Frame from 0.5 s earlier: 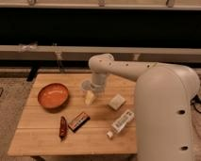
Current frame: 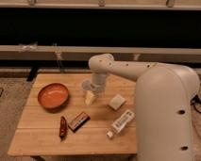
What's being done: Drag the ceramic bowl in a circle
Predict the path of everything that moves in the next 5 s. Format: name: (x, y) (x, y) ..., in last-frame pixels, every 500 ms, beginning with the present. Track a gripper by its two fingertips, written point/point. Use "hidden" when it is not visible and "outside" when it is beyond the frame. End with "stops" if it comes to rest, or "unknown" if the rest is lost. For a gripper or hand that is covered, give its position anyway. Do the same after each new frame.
robot's right gripper: (87, 106)/(101, 96) (87, 106)/(101, 96) (87, 106)/(101, 96) (87, 106)/(101, 96) (87, 106)/(101, 96) (82, 104)/(95, 91) (70, 99)/(83, 83) (59, 103)/(69, 86) (48, 113)/(54, 95) (45, 118)/(48, 103) (47, 109)/(48, 105)

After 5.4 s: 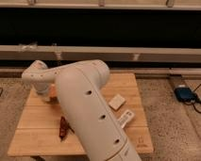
orange ceramic bowl: (56, 87) hidden hidden (66, 92) (51, 104) (38, 101) (39, 96) (52, 89) (65, 87) (68, 89) (68, 90)
robot's right gripper: (47, 101)/(47, 100) (52, 94)/(53, 93) (63, 96)/(63, 95) (59, 107)/(59, 105) (47, 119)/(47, 118) (36, 120)/(36, 119) (34, 109)/(34, 108) (48, 98)/(49, 95) (60, 104)/(64, 92) (57, 110)/(62, 94) (53, 110)/(58, 95)

